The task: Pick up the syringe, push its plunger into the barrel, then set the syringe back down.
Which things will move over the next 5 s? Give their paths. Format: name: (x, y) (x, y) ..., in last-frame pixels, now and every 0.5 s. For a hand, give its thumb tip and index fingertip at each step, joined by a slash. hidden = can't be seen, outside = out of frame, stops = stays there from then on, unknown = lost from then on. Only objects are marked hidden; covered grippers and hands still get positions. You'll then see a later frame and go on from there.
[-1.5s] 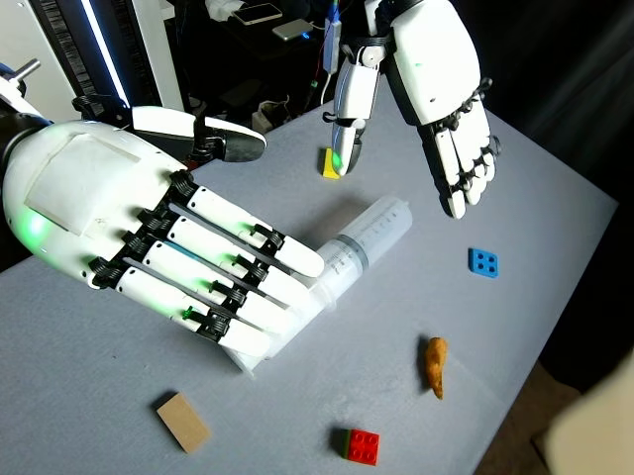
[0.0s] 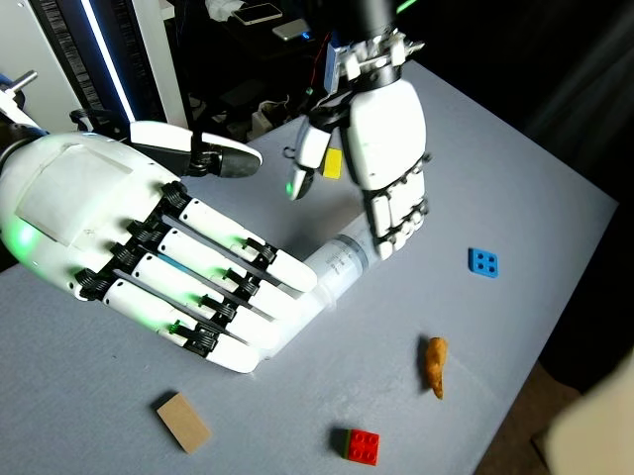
left robot hand: (260, 162)/(314, 283) (258, 162)/(311, 291) (258, 163)/(309, 296) (256, 171)/(304, 302) (256, 170)/(305, 301) (257, 169)/(306, 302) (258, 168)/(307, 301) (257, 170)/(306, 304) (260, 183)/(296, 337) (261, 188)/(293, 349) (257, 184)/(298, 333)
right robot hand: (294, 198)/(383, 257) (286, 214)/(371, 266) (277, 213)/(360, 272) (284, 216)/(365, 277) (278, 221)/(360, 283) (280, 224)/(364, 286) (283, 224)/(366, 284) (288, 225)/(373, 285) (311, 219)/(409, 266) (321, 205)/(422, 238) (314, 187)/(413, 214)

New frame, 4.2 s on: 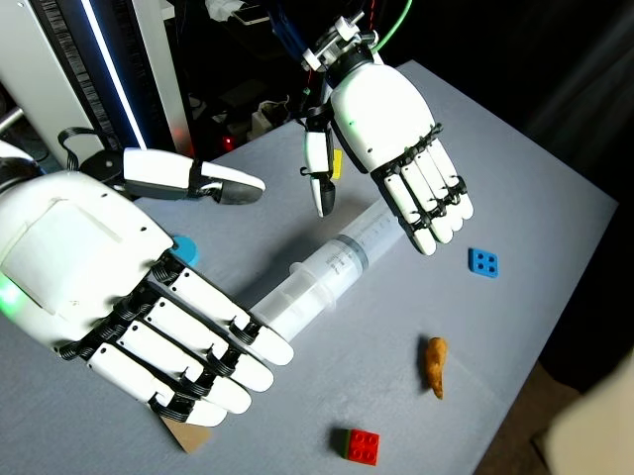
left robot hand: (263, 191)/(290, 358) (259, 187)/(295, 342) (257, 183)/(299, 330) (257, 183)/(300, 330) (256, 183)/(299, 329) (255, 182)/(299, 328) (257, 181)/(301, 326) (258, 180)/(302, 327) (258, 178)/(302, 327) (259, 176)/(303, 325) (261, 171)/(308, 318)
right robot hand: (325, 215)/(428, 252) (318, 198)/(419, 228) (313, 183)/(411, 208) (312, 182)/(410, 207) (299, 188)/(391, 216) (279, 200)/(367, 232) (264, 208)/(347, 242) (259, 215)/(338, 251) (269, 230)/(347, 267) (286, 250)/(363, 285) (299, 259)/(377, 292)

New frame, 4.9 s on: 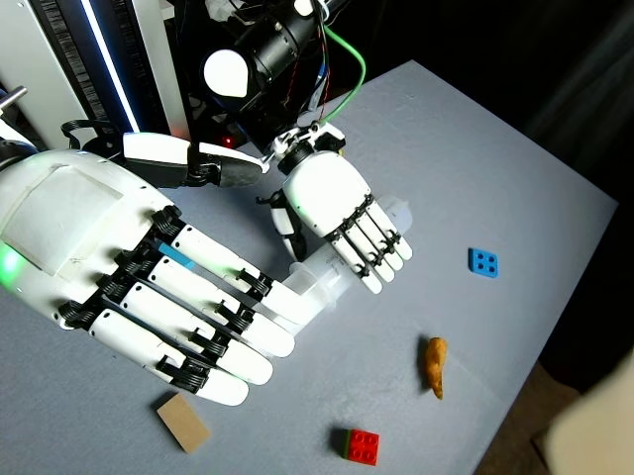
large translucent plastic syringe: (320, 281) (318, 279) (316, 277) (315, 273) (312, 270) (307, 271) (303, 274) (319, 274) (358, 271) (389, 266) (393, 261)
left robot hand: (261, 171)/(308, 318) (261, 171)/(308, 318) (261, 171)/(308, 318) (260, 171)/(308, 319) (260, 174)/(307, 320) (262, 174)/(290, 347) (266, 173)/(263, 390) (261, 168)/(229, 400) (247, 173)/(205, 387) (236, 178)/(195, 376) (240, 188)/(206, 389)
right robot hand: (299, 259)/(377, 292) (299, 258)/(375, 293) (298, 257)/(372, 294) (298, 254)/(361, 288) (296, 252)/(351, 280) (294, 251)/(343, 288) (293, 253)/(335, 300) (312, 249)/(352, 303) (347, 245)/(390, 300) (374, 241)/(424, 296) (380, 234)/(438, 289)

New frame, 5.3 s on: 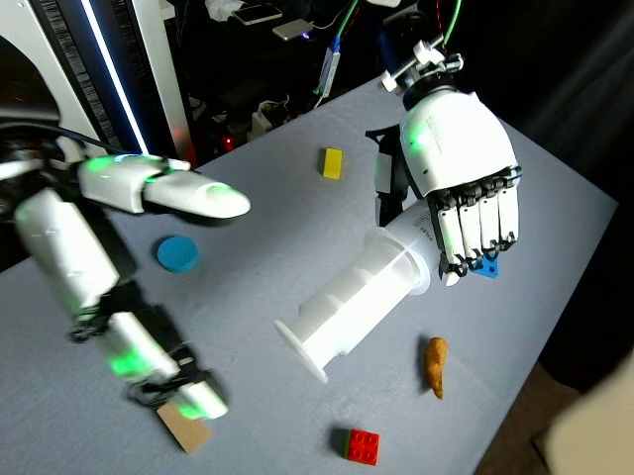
large translucent plastic syringe: (398, 257) (397, 258) (404, 257) (419, 253) (437, 239) (453, 225) (462, 213) (464, 211) (430, 217) (387, 226) (377, 231)
left robot hand: (248, 207)/(223, 404) (288, 207)/(278, 395) (318, 201)/(313, 382) (338, 191)/(334, 375) (367, 166)/(368, 346) (400, 136)/(407, 303) (419, 112)/(433, 268) (422, 106)/(437, 264) (374, 62)/(417, 237) (328, 73)/(381, 217) (291, 148)/(321, 280)
right robot hand: (387, 229)/(449, 284) (381, 227)/(446, 284) (386, 227)/(453, 283) (396, 225)/(466, 278) (407, 221)/(478, 273) (410, 219)/(482, 270) (409, 219)/(481, 270) (410, 217)/(483, 268) (380, 211)/(442, 276) (346, 210)/(392, 282) (332, 223)/(369, 288)

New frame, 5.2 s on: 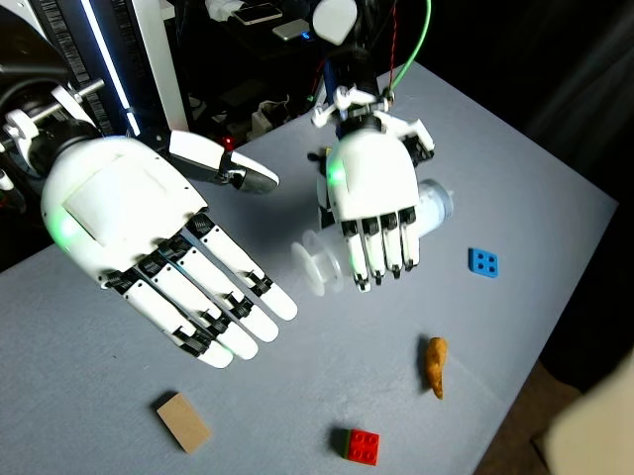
large translucent plastic syringe: (376, 233) (365, 253) (360, 255) (358, 267) (352, 269) stops
left robot hand: (276, 183)/(294, 314) (274, 186)/(297, 309) (276, 174)/(308, 290) (274, 172)/(309, 285) (273, 174)/(308, 286) (271, 176)/(306, 288) (270, 175)/(306, 285) (268, 180)/(299, 282) (259, 212)/(257, 278) (256, 219)/(252, 272) (253, 227)/(247, 265)
right robot hand: (328, 230)/(364, 290) (320, 255)/(357, 311) (316, 257)/(352, 311) (314, 258)/(350, 317) (294, 261)/(341, 334) (292, 258)/(356, 334) (315, 246)/(395, 316) (349, 229)/(433, 286) (409, 204)/(456, 222) (406, 188)/(444, 197) (403, 172)/(433, 171)

